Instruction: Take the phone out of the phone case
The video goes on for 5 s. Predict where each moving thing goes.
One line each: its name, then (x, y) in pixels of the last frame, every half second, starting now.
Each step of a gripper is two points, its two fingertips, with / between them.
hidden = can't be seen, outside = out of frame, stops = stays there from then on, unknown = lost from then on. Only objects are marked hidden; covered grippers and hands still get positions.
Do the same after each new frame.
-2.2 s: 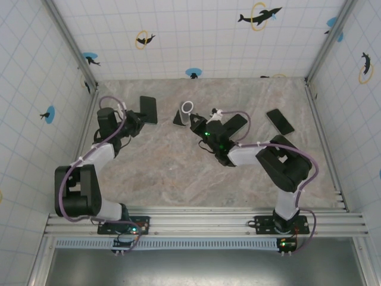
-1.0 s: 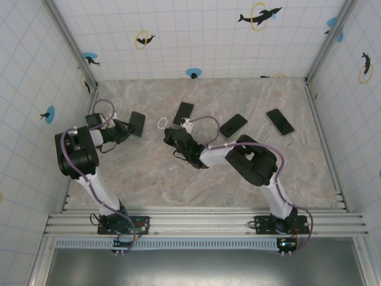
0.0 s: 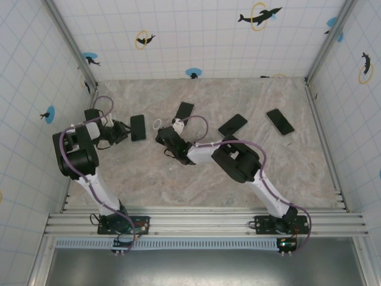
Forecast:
black phone: (183, 114) (183, 114) (183, 114) (183, 114) (183, 114) (183, 114) (183, 114) (184, 114) (185, 116) (192, 109) (201, 124)
clear phone case with white ring: (183, 114) (183, 114) (183, 114) (183, 114) (183, 114) (183, 114) (183, 114) (184, 114) (185, 116) (192, 109) (201, 124)
robot's left gripper: (128, 135)/(133, 130) (124, 132)/(130, 127) (127, 132)/(134, 126) (144, 126)/(155, 121) (165, 119)/(179, 118) (172, 117)/(188, 117) (174, 117)/(190, 120) (179, 115)/(192, 119) (178, 116)/(191, 121) (183, 110)/(196, 116) (190, 123)/(201, 134)
robot's right gripper: (160, 130)/(161, 130) (155, 130)/(158, 131) (156, 127)/(165, 129) (176, 117)/(191, 117) (205, 119)/(223, 118) (220, 125)/(239, 126) (222, 127)/(240, 128) (222, 127)/(240, 128) (225, 124)/(240, 127) (216, 122)/(227, 126) (210, 113)/(216, 117)

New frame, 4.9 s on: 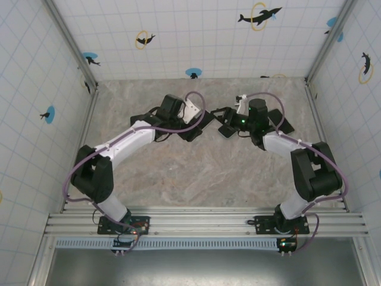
black phone: (199, 123) (205, 128) (205, 127) (212, 121) (220, 111) (220, 111) (219, 110) (218, 109) stops
clear phone case with white ring: (199, 123) (205, 128) (205, 127) (212, 121) (220, 111) (220, 111) (219, 110) (218, 109) stops
robot's left gripper: (190, 122)/(201, 132) (194, 127)/(202, 141) (192, 126)/(199, 141) (188, 111)/(203, 115) (197, 118)/(205, 109) (208, 112)/(210, 105) (211, 106)/(211, 104) (207, 103)/(207, 101) (209, 101)/(209, 99) stops
robot's right gripper: (211, 112)/(217, 117) (205, 119)/(207, 121) (204, 120)/(205, 120) (223, 112)/(223, 113) (233, 109)/(233, 110) (231, 109)/(231, 110) (233, 110)/(233, 112) (237, 112)/(236, 117) (229, 118)/(229, 122) stops

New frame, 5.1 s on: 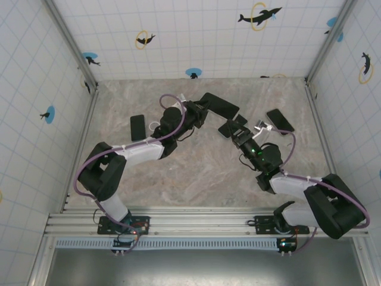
black phone: (220, 106) (221, 104) (222, 98) (214, 108) (207, 116) stops
clear phone case with white ring: (220, 107) (221, 105) (222, 98) (214, 108) (207, 115) stops
robot's left gripper: (211, 102)/(211, 100) (213, 100)/(213, 98) (215, 93)/(214, 91) (208, 93)/(208, 93) (207, 105)/(207, 107) (207, 108)/(207, 109) (207, 109)/(207, 110) (207, 109)/(207, 110) (207, 110)/(207, 111) (209, 110)/(209, 111) (211, 108)/(211, 109)
robot's right gripper: (229, 121)/(229, 121) (228, 123)/(229, 123) (228, 126)/(230, 127) (224, 127)/(230, 121) (219, 138)/(221, 131) (214, 140)/(214, 134) (212, 139)/(213, 135) (210, 139)/(210, 136) (210, 139)/(210, 137) (210, 137)/(210, 134) (209, 134)/(210, 131)

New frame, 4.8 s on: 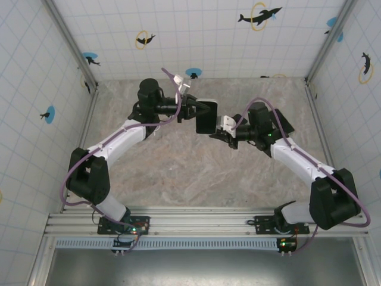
black phone: (207, 117) (207, 118) (211, 130) (207, 116) (208, 114) (208, 112) (209, 112) (208, 112) (208, 111) (212, 112) (213, 113)
clear phone case with white ring: (207, 117) (207, 117) (211, 129) (207, 116) (208, 114) (208, 112) (209, 112) (208, 112) (208, 111) (212, 112) (213, 114)
robot's left gripper: (211, 109)/(210, 110) (211, 109)/(211, 110) (215, 118)/(215, 119) (208, 103)/(208, 103) (207, 101)/(208, 101) (207, 100)/(207, 99) (208, 100)/(208, 99) (208, 100)/(208, 99) (207, 99)/(207, 98) (211, 100)/(211, 100) (210, 104)/(211, 100)
robot's right gripper: (210, 135)/(210, 132) (211, 129)/(211, 127) (213, 118)/(214, 116) (224, 126)/(229, 120) (223, 122)/(226, 119) (224, 120)/(226, 118) (225, 121)/(227, 120) (225, 121)/(227, 119) (221, 124)/(223, 123) (216, 122)/(217, 123) (217, 121)/(217, 121)

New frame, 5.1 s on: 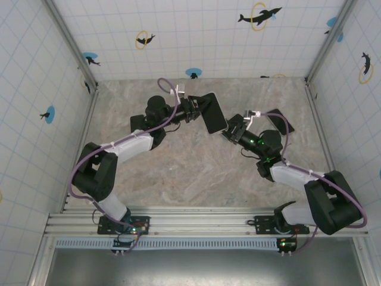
black phone: (213, 113) (221, 110) (224, 107) (223, 107) (220, 108) (218, 111) (214, 114) (186, 122) (175, 124) stops
clear phone case with white ring: (213, 114) (221, 111) (224, 108) (223, 108) (220, 110) (219, 113) (227, 116) (220, 118) (212, 119) (210, 121) (208, 122)
robot's left gripper: (209, 105)/(210, 100) (201, 121)/(204, 113) (214, 130)/(215, 121) (219, 126)/(219, 119) (218, 125)/(218, 118) (215, 119)/(215, 118) (213, 120)/(213, 119) (182, 128)/(182, 127) (174, 132)/(174, 131) (174, 127)/(174, 127) (173, 127)/(174, 125)
robot's right gripper: (217, 121)/(217, 122) (224, 118)/(224, 119) (226, 116)/(226, 117) (225, 116)/(225, 117) (222, 118)/(223, 118) (220, 121)/(221, 122) (226, 123)/(227, 124) (222, 123)/(222, 124) (212, 124)/(213, 125) (212, 126)/(212, 127) (210, 128)/(211, 129)

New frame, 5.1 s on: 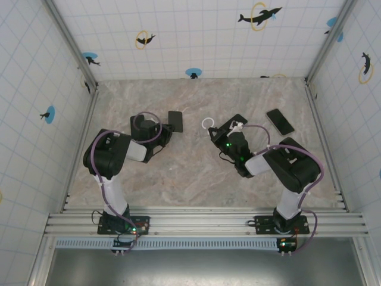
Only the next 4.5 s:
clear phone case with white ring: (208, 123) (207, 123) (205, 123) (200, 123) (197, 123) (194, 124) stops
robot's left gripper: (173, 129)/(174, 125) (172, 133)/(175, 126) (170, 136)/(176, 127) (165, 137)/(173, 127) (158, 128)/(168, 117) (152, 132)/(163, 121) (151, 132)/(162, 121) (153, 133)/(164, 122) (155, 133)/(166, 122) (156, 133)/(167, 122)
robot's right gripper: (210, 128)/(211, 129) (209, 128)/(210, 129) (208, 128)/(209, 129) (204, 128)/(205, 129) (195, 127)/(196, 128) (191, 126)/(194, 127) (189, 125)/(198, 127) (197, 115)/(213, 118) (229, 120)/(247, 127) (227, 115)/(244, 123)

